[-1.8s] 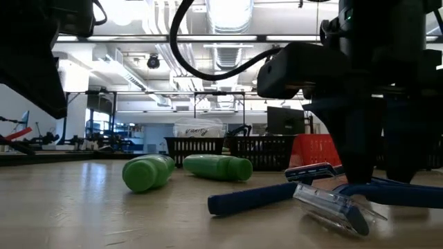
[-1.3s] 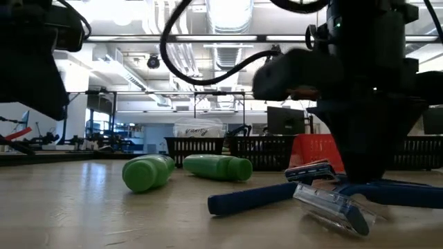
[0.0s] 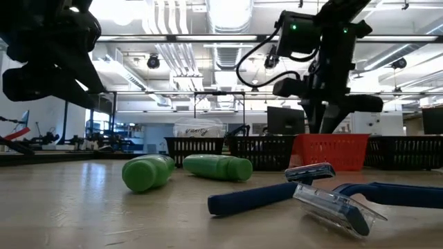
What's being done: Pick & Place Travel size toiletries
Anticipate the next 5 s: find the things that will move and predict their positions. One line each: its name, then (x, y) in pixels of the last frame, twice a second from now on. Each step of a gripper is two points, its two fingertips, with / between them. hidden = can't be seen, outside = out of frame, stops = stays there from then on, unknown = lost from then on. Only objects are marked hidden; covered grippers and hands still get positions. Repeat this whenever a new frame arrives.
blue razor with clear cap: (384, 202) (384, 202) (384, 202) (384, 202) (382, 189) (372, 123) (325, 75) hidden hidden hidden hidden
robot's left gripper: (93, 104)/(102, 89) (94, 104)/(104, 89) (95, 103)/(103, 89) (91, 104)/(99, 89) (86, 105)/(92, 91) (87, 105)/(92, 91) (92, 104)/(97, 91) (91, 106)/(97, 93) (91, 107)/(98, 93) (91, 107)/(98, 93) (84, 109)/(89, 95)
robot's right gripper: (314, 142)/(320, 143) (282, 111)/(299, 117) (336, 68)/(330, 91) (419, 166)/(362, 163) (400, 237)/(346, 210) (355, 139)/(353, 138) (312, 60)/(315, 60) (319, 126)/(322, 126) (315, 131)/(330, 134) (285, 97)/(307, 107) (264, 145)/(306, 155)

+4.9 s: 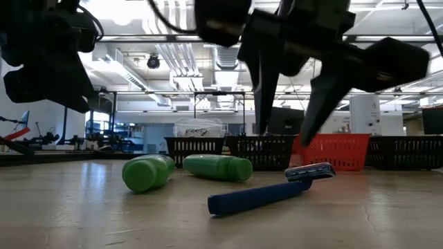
blue disposable razor: (272, 191) (272, 191) (293, 192) (326, 166) (327, 125) (323, 126) hidden hidden hidden hidden hidden
robot's left gripper: (88, 108)/(94, 94) (75, 112)/(79, 98) (76, 112)/(78, 98) (76, 112)/(77, 98) (81, 110)/(84, 97) (83, 110)/(87, 96) (85, 109)/(92, 95) (87, 108)/(95, 94) (89, 106)/(99, 89) (89, 112)/(95, 87) (106, 139)/(131, 123)
robot's right gripper: (265, 130)/(301, 140) (269, 156)/(322, 162) (275, 192)/(325, 192) (310, 199)/(313, 198) (317, 93)/(319, 93) (319, 110)/(320, 111) (323, 141)/(331, 141) (285, 109)/(303, 113) (271, 98)/(296, 108) (342, 76)/(374, 90) (382, 74)/(400, 79)

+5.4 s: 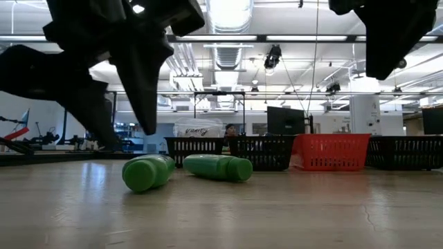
small green bottle: (148, 173) (148, 173) (140, 172) (134, 165) (131, 148) (127, 131) (160, 80) (192, 29) (204, 17) (205, 18) (203, 22)
robot's left gripper: (118, 145)/(153, 131) (117, 152)/(175, 132) (123, 173)/(178, 156) (106, 180)/(153, 171) (106, 181)/(120, 181) (126, 142)/(135, 138) (186, 37)/(194, 19) (197, 35)/(203, 20) (205, 33)/(212, 18) (205, 33)/(212, 18) (204, 38)/(209, 24)
robot's right gripper: (371, 77)/(380, 79) (372, 78)/(379, 80) (362, 83)/(371, 84) (356, 93)/(365, 91) (333, 84)/(342, 94) (305, 62)/(318, 82) outside/(251, 13) outside/(246, 25) outside/(237, 35) outside/(229, 32) outside/(223, 24)

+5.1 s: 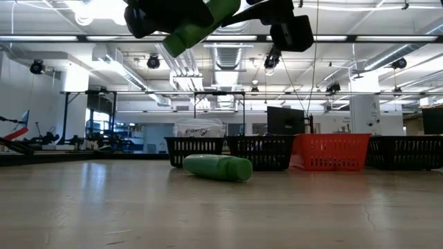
small green bottle: (202, 23) (241, 57) (290, 86) (346, 110) (379, 124) hidden hidden hidden hidden hidden hidden
small green bottle: (217, 167) (217, 167) (217, 167) (217, 167) (217, 167) (217, 167) (217, 167) (217, 167) (217, 167) (219, 167) (222, 141)
robot's left gripper: (203, 38)/(209, 25) (196, 46)/(206, 24) (171, 64)/(181, 42) (169, 68)/(182, 49) (169, 68)/(182, 48) (169, 68)/(182, 49) (172, 74)/(168, 59) (215, 103)/(202, 101) (214, 150)/(190, 157) (210, 169)/(187, 176) (205, 161)/(196, 162)
robot's right gripper: (213, 1)/(223, 22) (227, 30)/(235, 42) (320, 58)/(328, 62) (375, 97)/(384, 97) (372, 123)/(384, 122) (374, 132)/(398, 130) (351, 89)/(373, 95) (343, 50)/(368, 68) (352, 47)/(380, 67) (352, 47)/(383, 68) (344, 36)/(371, 62)

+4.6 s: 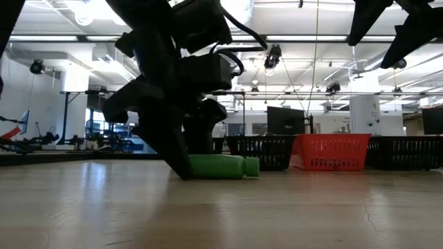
small green bottle: (219, 167) (222, 135) (237, 90) (252, 45) (255, 37) (255, 38) (270, 48) (324, 78) (374, 111) hidden hidden
robot's left gripper: (209, 169)/(189, 175) (210, 146)/(202, 145) (237, 63)/(237, 58) (245, 50)/(247, 46) (244, 50)/(247, 48) (245, 50)/(247, 49) (242, 52)/(247, 49) (192, 85)/(193, 83) (181, 100)/(183, 97) (178, 100)/(180, 96) (176, 100)/(180, 95)
robot's right gripper: (352, 47)/(383, 68) (340, 32)/(366, 59) (293, 15)/(317, 47) (270, 20)/(296, 54) (252, 28)/(276, 59) (251, 30)/(266, 50) (259, 39)/(265, 48) (334, 83)/(343, 86) (371, 112)/(381, 110) (368, 122)/(385, 119) (368, 115)/(389, 113)

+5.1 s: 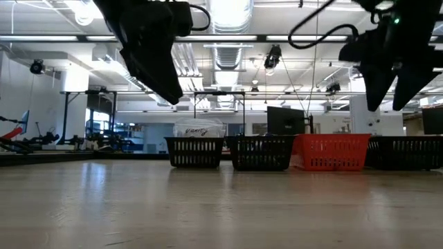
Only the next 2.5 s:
robot's left gripper: (175, 100)/(180, 95) (220, 27)/outside outside outside (128, 13)/outside (116, 52)/(94, 23)
robot's right gripper: (371, 112)/(394, 111) outside/(312, 16) outside outside outside outside/(372, 30)

